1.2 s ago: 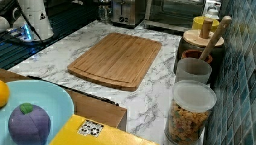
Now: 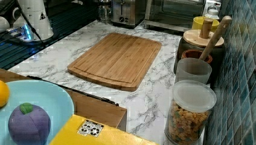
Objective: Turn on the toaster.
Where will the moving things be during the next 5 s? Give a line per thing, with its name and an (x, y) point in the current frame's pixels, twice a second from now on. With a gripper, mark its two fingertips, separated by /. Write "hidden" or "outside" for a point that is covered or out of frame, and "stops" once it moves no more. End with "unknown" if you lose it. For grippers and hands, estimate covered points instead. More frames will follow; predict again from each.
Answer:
toaster lever: (121, 3) (121, 3) (121, 3) (121, 3) (121, 6) (120, 11) (120, 13) stops
black robot gripper: outside outside outside (120, 1)/(122, 1) (119, 4)/(122, 5) (119, 9)/(122, 9) (119, 12)/(122, 12) stops

